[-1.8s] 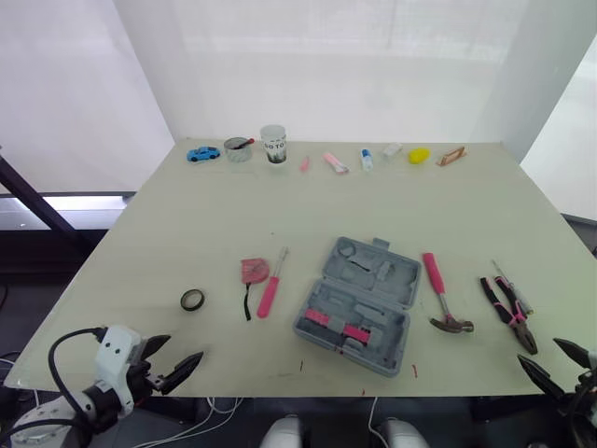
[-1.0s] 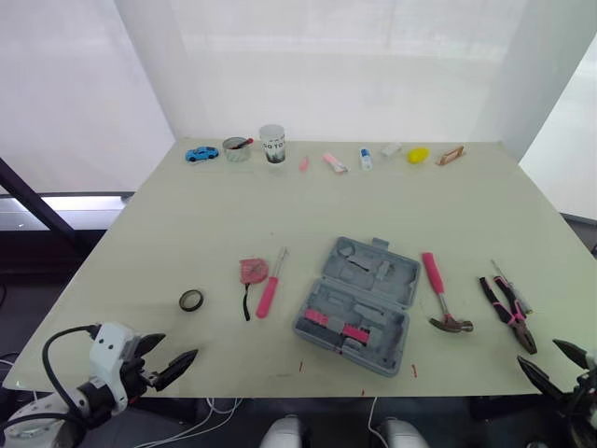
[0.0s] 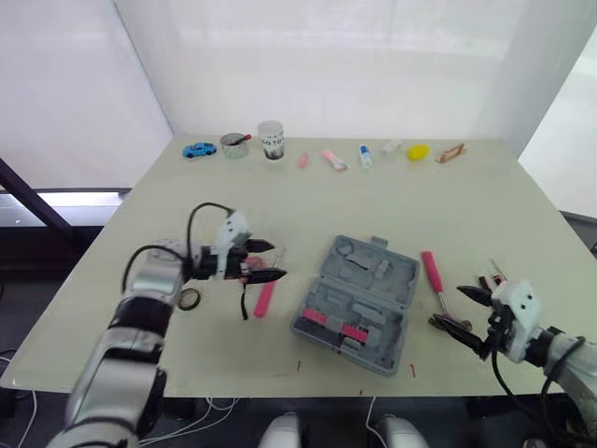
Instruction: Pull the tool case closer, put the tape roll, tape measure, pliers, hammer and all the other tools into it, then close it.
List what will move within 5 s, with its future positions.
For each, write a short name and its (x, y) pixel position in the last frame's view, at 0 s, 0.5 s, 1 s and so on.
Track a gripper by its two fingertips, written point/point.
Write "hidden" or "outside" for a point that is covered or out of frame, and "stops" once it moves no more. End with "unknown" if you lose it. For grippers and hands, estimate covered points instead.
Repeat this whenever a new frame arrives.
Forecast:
grey tool case: (357, 306) (357, 306) (357, 306) (357, 306) (361, 304) (360, 306) (363, 309) (365, 316) (367, 323) (369, 329) (364, 331)
left gripper: (275, 246)/(287, 273) (305, 261)/(306, 265) (313, 266)/(313, 270) (321, 272)/(320, 274) (328, 273)/(327, 276) (325, 279)/(324, 281) (323, 289)/(321, 292) (321, 299)/(319, 302) (321, 309)/(319, 313) (322, 321)/(320, 324) (316, 323)/(314, 327)
right gripper: (456, 287)/(433, 315) (424, 307)/(428, 319) (422, 309)/(424, 318) (420, 311)/(421, 316) (409, 308)/(410, 312) (405, 306)/(406, 310) (408, 309)/(409, 313) (409, 315)/(410, 319) (411, 319)/(412, 323) (414, 322)/(415, 326) (408, 324)/(409, 328)

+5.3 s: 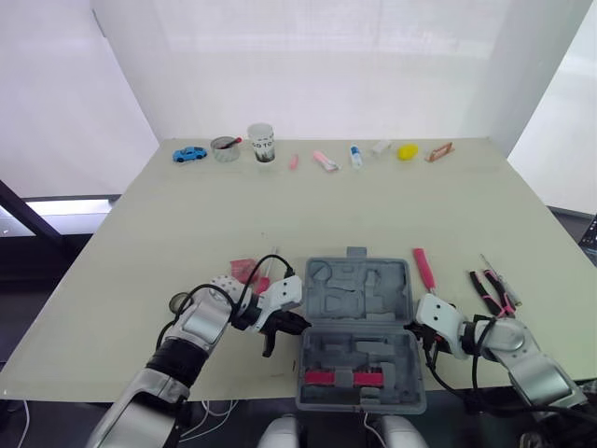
grey tool case: (360, 332) (359, 338) (356, 339) (353, 340) (352, 343) (352, 350) stops
left gripper: (312, 324)/(310, 328) (312, 326)/(310, 329) (309, 328)/(307, 332) (306, 329)/(304, 333) (304, 333)/(302, 336) (303, 339)/(301, 343) stops
right gripper: (404, 325)/(405, 329) (403, 326)/(404, 329) (399, 326)/(400, 330) (396, 326)/(397, 330) (395, 330)/(396, 334) (396, 336)/(396, 339) (397, 338)/(398, 342) (398, 338)/(399, 342) (399, 339)/(399, 342) (400, 338)/(401, 341) (409, 335)/(410, 339)

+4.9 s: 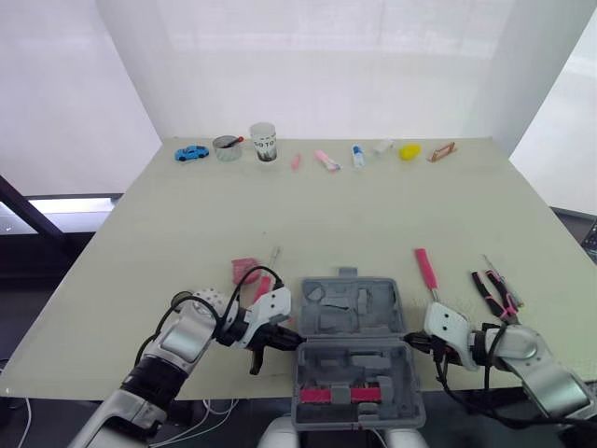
black tape roll: (183, 301) (183, 301) (183, 301) (182, 303) (180, 304) hidden hidden hidden (187, 298) (193, 287) (306, 282)
left gripper: (306, 339)/(304, 343) (295, 340)/(295, 343) (233, 314)/(248, 333) (194, 311)/(214, 338) (160, 314)/(182, 345) (170, 308)/(181, 339) (181, 303)/(180, 334) (186, 300)/(181, 326) (189, 301)/(188, 304) (194, 291)/(192, 296) (307, 286)/(305, 290)
right gripper: (403, 337)/(404, 341) (435, 326)/(435, 330) (503, 316)/(488, 327) (509, 311)/(487, 330) (500, 307)/(473, 334) (460, 288)/(440, 323) (419, 268)/(407, 312) (403, 260)/(394, 308) (399, 270)/(396, 323) (402, 273)/(400, 327) (438, 272)/(424, 317)

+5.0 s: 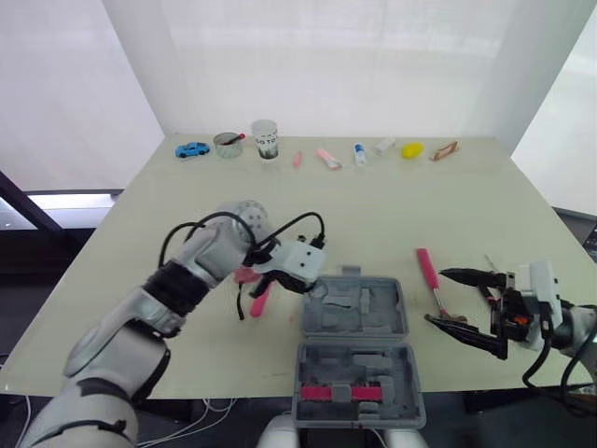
black tape roll: (306, 282) (322, 280) (329, 276) (323, 280) (320, 282) stops
left gripper: (307, 286)/(305, 290) (324, 284)/(322, 290) (333, 282)/(330, 287) (329, 285)/(326, 289) (327, 286)/(325, 290) (326, 287)/(323, 292) (326, 288)/(323, 293) (323, 279)/(324, 300) (322, 267)/(322, 295) (318, 265)/(319, 287) (319, 270)/(321, 287)
right gripper: (438, 272)/(424, 317) (446, 277)/(434, 323) (451, 286)/(443, 332) (453, 288)/(446, 333) (455, 287)/(447, 333) (456, 287)/(448, 333) (457, 287)/(448, 332) (457, 287)/(448, 332) (456, 286)/(446, 332) (454, 282)/(441, 326) (451, 282)/(436, 324)

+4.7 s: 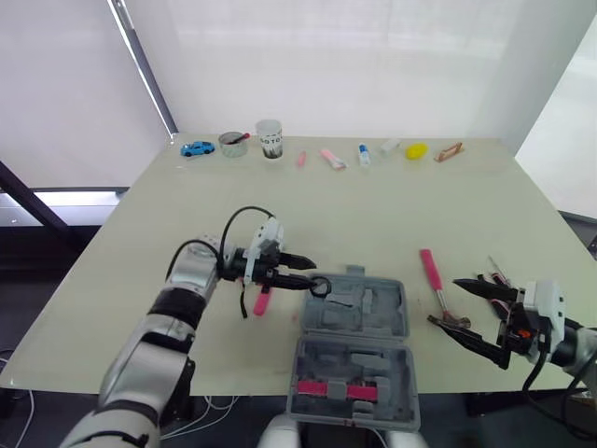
left gripper: (316, 266)/(318, 284) (321, 273)/(323, 289) (326, 279)/(329, 294) (330, 286)/(334, 299) (325, 267)/(326, 281) (257, 258)/(267, 274) (180, 308)/(209, 325) (173, 295)/(208, 305) (202, 286)/(237, 291) (223, 283)/(245, 287) (233, 285)/(238, 286)
right gripper: (452, 281)/(438, 324) (450, 282)/(435, 325) (447, 284)/(431, 326) (445, 286)/(427, 327) (441, 284)/(425, 325) (469, 275)/(448, 306) (537, 313)/(501, 329) (532, 310)/(498, 333) (453, 272)/(436, 314) (448, 274)/(433, 318) (451, 279)/(437, 323)

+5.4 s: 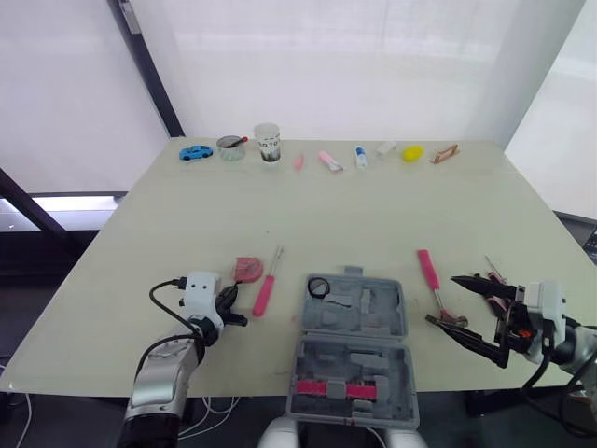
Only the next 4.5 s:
pink tape measure: (248, 270) (230, 308) (230, 343) (232, 349) (234, 347) (234, 347) (233, 347) (234, 345) (297, 308) (360, 272)
left gripper: (234, 286)/(238, 287) (228, 330)/(231, 333) (229, 369)/(233, 372) (217, 368)/(231, 399) (221, 329)/(239, 368) (236, 326)/(254, 361) (238, 327)/(255, 362) (239, 327)/(252, 357) (307, 292)/(309, 325) (375, 258)/(366, 293)
right gripper: (451, 278)/(437, 323) (435, 294)/(429, 345) (422, 308)/(424, 364) (421, 306)/(422, 361) (422, 303)/(421, 357) (422, 299)/(420, 352) (422, 299)/(419, 351) (422, 298)/(419, 350) (411, 286)/(400, 321) (400, 275)/(382, 292)

